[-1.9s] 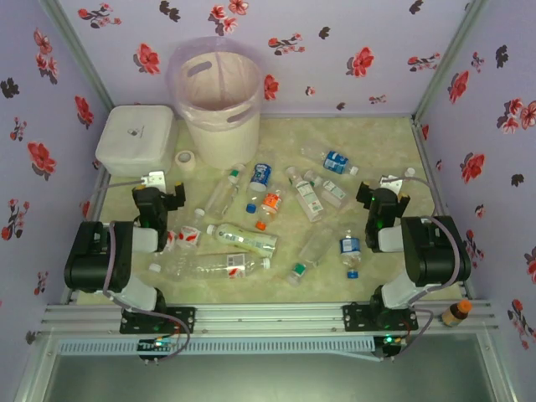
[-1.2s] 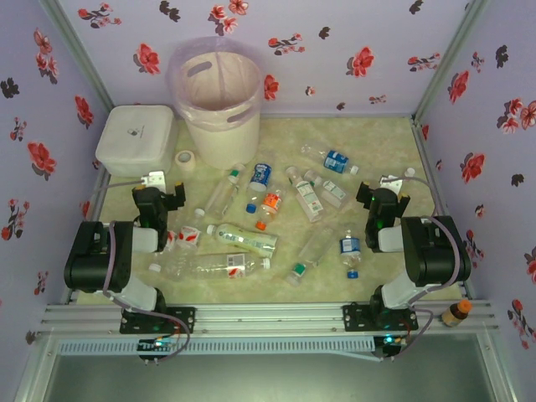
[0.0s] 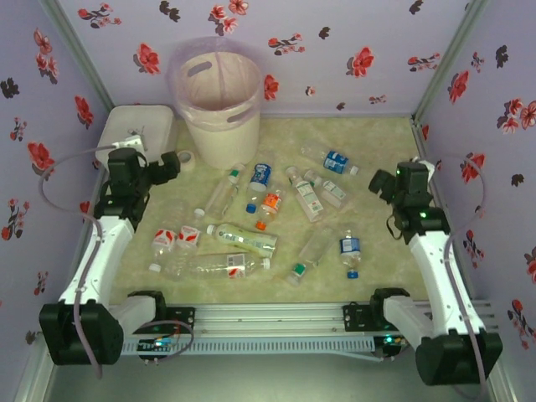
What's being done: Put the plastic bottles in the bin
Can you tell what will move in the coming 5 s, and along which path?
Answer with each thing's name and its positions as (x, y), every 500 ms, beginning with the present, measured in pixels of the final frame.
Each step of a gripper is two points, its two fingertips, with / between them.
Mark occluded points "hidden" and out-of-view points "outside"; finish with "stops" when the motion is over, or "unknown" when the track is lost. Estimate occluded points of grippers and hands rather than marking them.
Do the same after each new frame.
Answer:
small water bottle with blue cap: (350, 252) (350, 252) (352, 252) (344, 221) (296, 195) (261, 188) (260, 187) (248, 171) (206, 94) (206, 80) (210, 90)
robot's left gripper: (140, 164)/(171, 155) (168, 189)/(195, 177) (172, 189)/(196, 175) (181, 188)/(202, 173) (228, 172)/(243, 164) (253, 181)/(264, 176) (254, 181)/(263, 177) (242, 169)/(251, 165) (188, 85)/(200, 83) (198, 73)/(209, 72) (211, 109)/(220, 110)
robot's right gripper: (383, 178)/(413, 194) (343, 252)/(374, 262) (342, 257)/(365, 264) (351, 232)/(365, 236) (290, 201)/(301, 204) (263, 197)/(271, 200) (261, 196)/(269, 200) (274, 185)/(289, 191) (299, 182)/(316, 189) (314, 196)/(335, 199) (325, 205)/(348, 207)

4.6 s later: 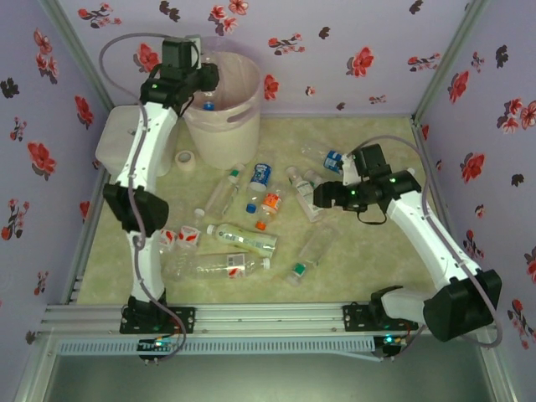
small water bottle with blue cap: (209, 81) (210, 93) (211, 104) (213, 109) hidden hidden hidden hidden hidden hidden hidden
blue-label bottle with white cap: (328, 158) (328, 158) (328, 158) (328, 158) (328, 158) (328, 158) (329, 155) (330, 151) (339, 137) (321, 131) (279, 150)
white bin with plastic liner: (219, 105) (216, 110) (214, 114) stops
robot's left gripper: (202, 73)/(212, 72) (212, 111)/(221, 112) (210, 117)/(219, 119) (207, 99)/(215, 98) (207, 125)/(226, 126) (190, 98)/(219, 102) (177, 144)/(209, 149) (179, 160)/(209, 164) (182, 157)/(212, 160) (202, 142)/(224, 141) (247, 144)/(265, 152)
robot's right gripper: (317, 200)/(338, 203) (325, 202)/(349, 205) (335, 195)/(359, 200) (340, 187)/(365, 192) (343, 177)/(371, 182) (341, 178)/(370, 173) (337, 168)/(361, 159) (334, 170)/(351, 164) (342, 159)/(355, 154) (318, 161)/(333, 156) (270, 185)/(281, 178)

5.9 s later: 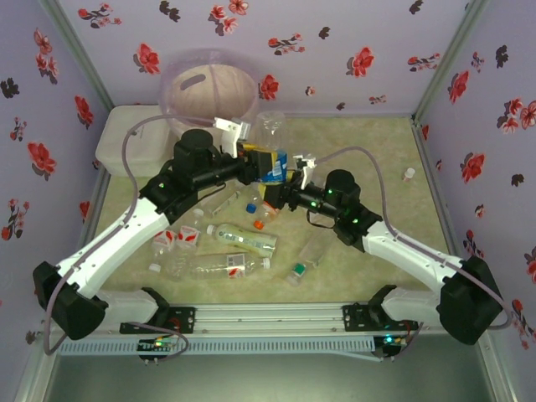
blue-label bottle with white cap: (272, 154) (240, 109) (215, 83) (219, 115) hidden hidden hidden hidden hidden hidden hidden
short square white-label bottle: (328, 189) (328, 189) (328, 189) (328, 189) (328, 189) (328, 189) (328, 189) (328, 188) (329, 188) (323, 186) (312, 181)
robot's left gripper: (265, 150)/(275, 154) (205, 78)/(217, 79) (211, 80)/(221, 81) (216, 123)/(225, 125) (207, 123)/(234, 129) (182, 99)/(215, 108) (174, 170)/(206, 172) (189, 199)/(215, 195) (192, 197)/(218, 192) (193, 197)/(219, 192) (198, 192)/(223, 186)
robot's right gripper: (260, 186)/(271, 177) (294, 187)/(320, 175) (325, 200)/(356, 195) (331, 206)/(364, 202) (335, 208)/(367, 207) (342, 208)/(374, 200) (335, 196)/(360, 184) (334, 198)/(353, 188) (333, 197)/(355, 186) (331, 196)/(350, 188) (343, 190)/(355, 187)

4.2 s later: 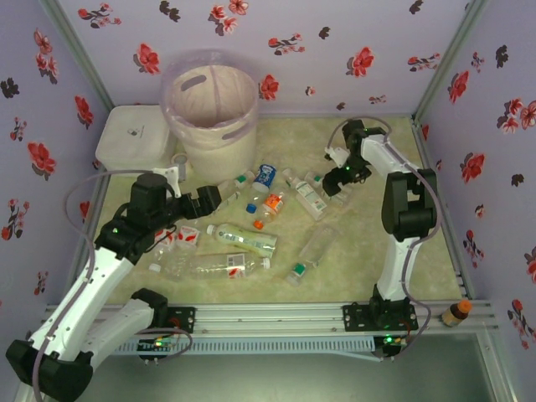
short square white-label bottle: (329, 189) (318, 184) (308, 178) (292, 176) (266, 187) (253, 178) (232, 122) (217, 80) (222, 104) (224, 118) hidden
robot's left gripper: (192, 197)/(218, 192) (194, 198)/(220, 192) (206, 182)/(227, 176) (241, 172)/(261, 170) (247, 168)/(264, 167) (251, 161)/(259, 160) (207, 71)/(218, 71) (203, 44)/(214, 43) (218, 90)/(228, 90) (221, 106)/(238, 107) (203, 97)/(230, 100)
robot's right gripper: (331, 193)/(351, 182) (335, 195)/(350, 189) (347, 179)/(360, 177) (294, 195)/(303, 192) (269, 204)/(276, 199) (262, 202)/(269, 197) (293, 176)/(315, 173) (315, 193)/(342, 193) (324, 203)/(354, 199) (320, 213)/(345, 199) (313, 213)/(333, 196)

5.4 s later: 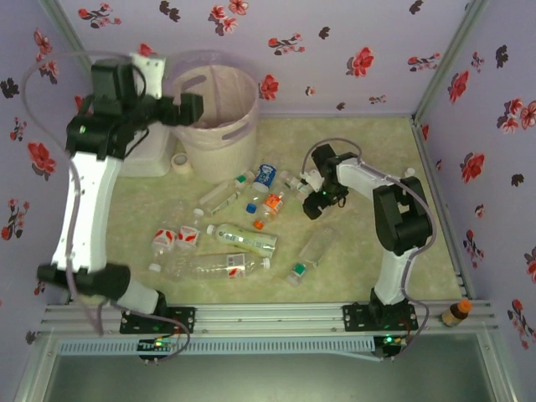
tall square white-label bottle: (307, 194) (322, 182) (295, 194) (269, 206) (256, 209) (240, 173) (221, 134) (207, 107) (205, 103) (213, 118) (218, 124)
robot's left gripper: (165, 95)/(199, 99) (175, 185)/(201, 178) (225, 185)/(241, 176) (240, 182)/(252, 175) (242, 183)/(248, 179) (222, 148)/(231, 145) (174, 72)/(186, 71) (168, 46)/(181, 44) (200, 85)/(211, 85) (206, 108)/(221, 109) (196, 97)/(225, 101)
robot's right gripper: (313, 214)/(331, 200) (326, 202)/(341, 194) (299, 207)/(314, 200) (269, 234)/(280, 224) (261, 235)/(272, 226) (276, 211)/(300, 201) (324, 203)/(347, 209) (331, 210)/(358, 218) (334, 218)/(362, 225) (338, 220)/(366, 233) (331, 228)/(350, 249)

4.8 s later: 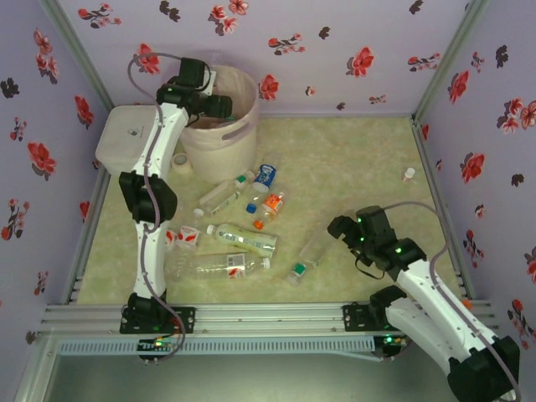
clear bottle with green neck band: (312, 253) (312, 253) (312, 253) (312, 254) (301, 214) (285, 205) (281, 205) (273, 195) (237, 126) (218, 86) (223, 96)
robot's left gripper: (202, 107)/(225, 108) (181, 67)/(215, 74) (212, 149)/(243, 161) (219, 191)/(246, 195) (255, 189)/(276, 192) (266, 193)/(291, 199) (275, 192)/(290, 195) (271, 194)/(285, 197) (219, 110)/(233, 112) (211, 69)/(225, 70) (218, 105)/(230, 106)
robot's right gripper: (334, 227)/(355, 246) (325, 224)/(346, 245) (319, 220)/(336, 240) (322, 223)/(335, 235) (300, 181)/(313, 189) (282, 168)/(292, 175) (280, 164)/(289, 171) (302, 156)/(320, 172) (337, 170)/(361, 185) (354, 190)/(383, 200) (351, 195)/(381, 204)

